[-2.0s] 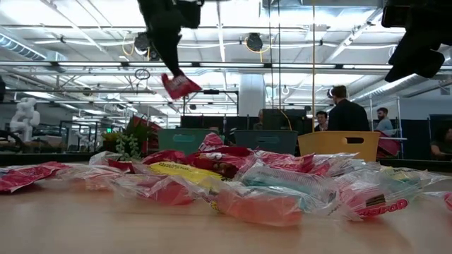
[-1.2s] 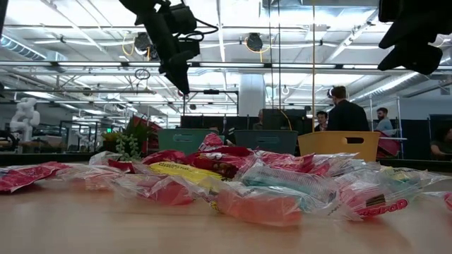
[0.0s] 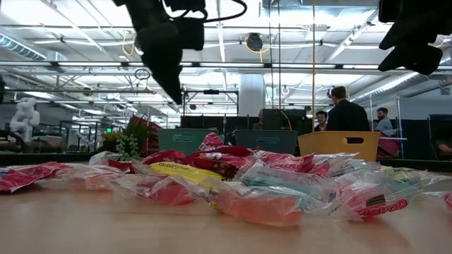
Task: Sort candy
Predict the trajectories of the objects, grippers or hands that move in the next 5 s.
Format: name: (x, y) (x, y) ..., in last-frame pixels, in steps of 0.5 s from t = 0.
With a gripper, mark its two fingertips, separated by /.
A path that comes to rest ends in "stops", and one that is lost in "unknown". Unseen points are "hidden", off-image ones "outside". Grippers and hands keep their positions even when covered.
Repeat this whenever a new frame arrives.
red candy packet: (164, 158) (164, 158) (162, 162) (175, 127) (189, 92) (197, 81) (198, 105) hidden hidden hidden hidden
robot's left gripper: (180, 104)/(179, 102) (179, 131)/(178, 129) (172, 166)/(170, 166) (175, 158)/(175, 158) (203, 78)/(203, 78) (197, 80)/(197, 80) (200, 102)/(201, 102) (199, 104)/(201, 102) (202, 103)/(204, 101) (194, 102)/(196, 99) (169, 124)/(173, 121)

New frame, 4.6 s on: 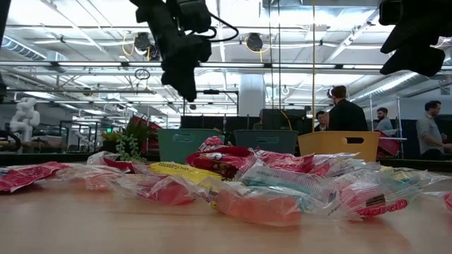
red candy packet: (119, 166) (119, 166) (119, 166) (119, 167) (117, 167) (118, 167) (118, 167) (121, 166) (136, 154) (182, 110) (196, 105)
robot's left gripper: (191, 101)/(193, 98) (162, 129)/(166, 126) (142, 166)/(147, 166) (141, 165)/(141, 165) (146, 152)/(146, 152) (147, 151)/(156, 149) (132, 152)/(145, 154) (114, 175)/(125, 179) (125, 167)/(127, 168) (180, 111)/(180, 110) (191, 105)/(192, 105)

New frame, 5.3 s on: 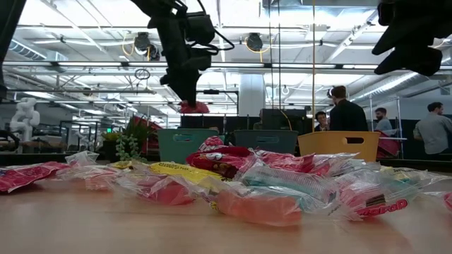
orange-pink candy in clear wrapper: hidden hidden hidden hidden hidden hidden hidden hidden hidden (425, 84) (370, 73)
robot's left gripper: (189, 107)/(192, 106) (189, 107)/(192, 106) (192, 106)/(196, 105) (203, 97)/(205, 94) (201, 95)/(202, 91) (153, 91)/(149, 88) (91, 70)/(80, 62) (82, 54)/(70, 45) (83, 42)/(71, 33) (91, 51)/(82, 44) (113, 51)/(107, 45)
robot's right gripper: (373, 56)/(375, 73) (371, 56)/(374, 73) (371, 53)/(373, 71) (371, 51)/(368, 66) (403, 71)/(395, 89) (408, 83)/(425, 94) outside outside outside (414, 73)/(414, 73) (354, 64)/(354, 64)

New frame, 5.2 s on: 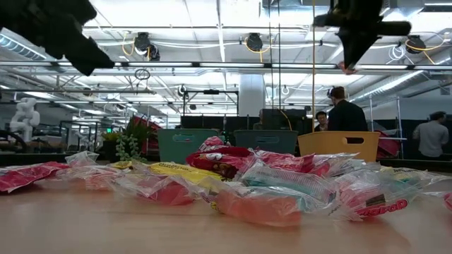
pink candy in clear wrapper: (448, 201) (448, 201) (448, 201) (448, 201) (448, 201) (448, 201) (448, 201) (446, 196) (427, 112) (351, 42) (345, 68)
robot's left gripper: (114, 66)/(109, 60) (120, 56)/(115, 50) (120, 56)/(115, 49) (120, 57)/(115, 50) stops
robot's right gripper: (348, 70)/(348, 70) (333, 97)/(333, 97) (324, 98)/(335, 99) (331, 92)/(347, 93) (346, 72)/(365, 77) (382, 85)/(424, 99) (436, 129)/outside outside outside (351, 50)/(351, 50) (335, 81)/(335, 81)

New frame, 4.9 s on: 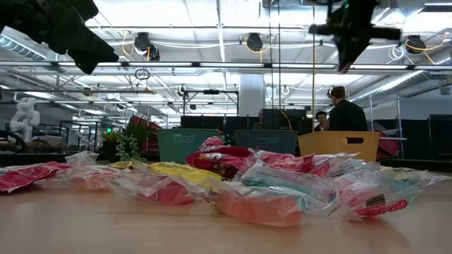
yellow candy packet: (397, 174) (397, 174) (397, 174) (397, 174) (397, 174) (397, 174) (397, 174) (394, 157) (349, 97) (278, 92) (261, 127)
robot's right gripper: (342, 73)/(342, 73) (329, 111)/(334, 111) (326, 116)/(340, 115) (316, 112)/(329, 113) (312, 104)/(324, 107) (338, 126)/(357, 129) (371, 172)/(398, 172) (388, 175)/(390, 175) (361, 90)/(362, 90) (282, 93)/(282, 93) (259, 116)/(264, 118)

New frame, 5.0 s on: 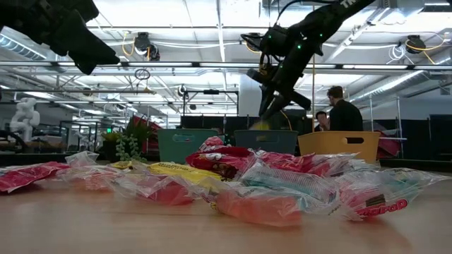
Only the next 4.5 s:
yellow, white and pink candy packet: (351, 167) (351, 167) (351, 167) (351, 167) (351, 167) (354, 155) (317, 98) (280, 90) hidden hidden
robot's right gripper: (259, 116)/(264, 118) (256, 114)/(266, 120) (278, 101)/(290, 106) (318, 126)/(334, 131) (329, 161)/(349, 166) (338, 170)/(339, 171) (328, 82)/(328, 82) (277, 78)/(277, 78) (265, 111)/(271, 112) (278, 86)/(291, 90)

